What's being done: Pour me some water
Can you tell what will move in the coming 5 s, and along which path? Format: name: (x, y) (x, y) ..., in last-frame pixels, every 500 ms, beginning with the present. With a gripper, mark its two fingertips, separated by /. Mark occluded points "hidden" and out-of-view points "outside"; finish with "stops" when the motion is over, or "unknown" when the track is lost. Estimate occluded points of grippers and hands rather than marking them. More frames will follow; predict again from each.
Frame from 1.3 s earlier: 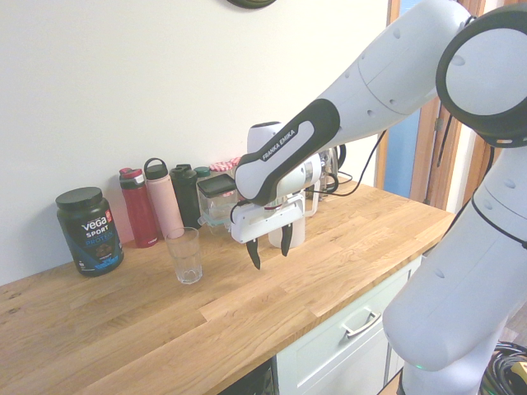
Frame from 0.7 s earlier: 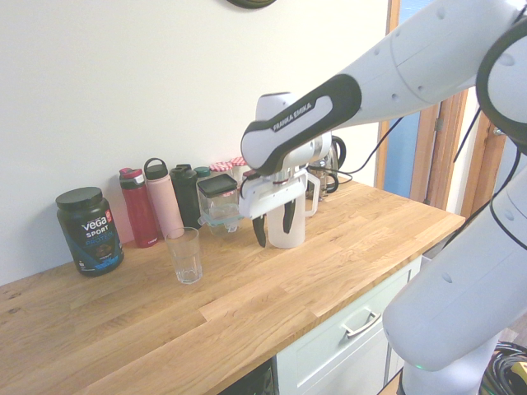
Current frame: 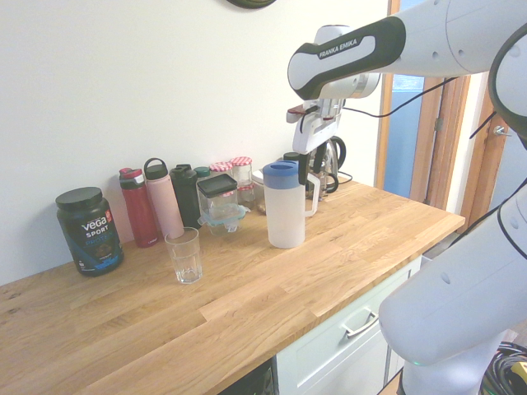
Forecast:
translucent pitcher with blue lid: (287, 204) (287, 204) (286, 204) (284, 203) (283, 202) (282, 202) (273, 199) (257, 202) (240, 213) (237, 224) (236, 226)
robot gripper: (302, 184)/(316, 173) (306, 190)/(322, 179) (300, 196)/(316, 185) (298, 196)/(310, 187) (300, 194)/(305, 190) (301, 194)/(304, 190) (293, 188)/(296, 185) (275, 186)/(279, 183) (256, 195)/(260, 191) (248, 203)/(251, 199) (243, 205)/(246, 200)

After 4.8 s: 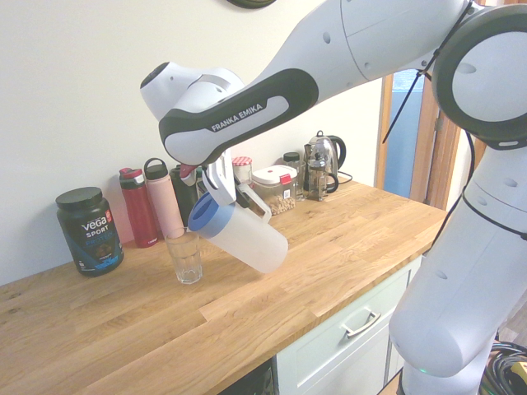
translucent pitcher with blue lid: (238, 229) (234, 223) (239, 227) (252, 213) (265, 198) (279, 185) (298, 188) (310, 193) (313, 197) stops
robot gripper: (245, 207)/(249, 203) (239, 201)/(242, 197) (241, 199)/(245, 195) (261, 188)/(265, 184) (281, 176)/(284, 173) (301, 166)/(304, 164) (320, 175)/(322, 172) (331, 184)/(333, 181) (332, 191)/(336, 188) (334, 196)/(344, 189) (338, 202)/(351, 192)

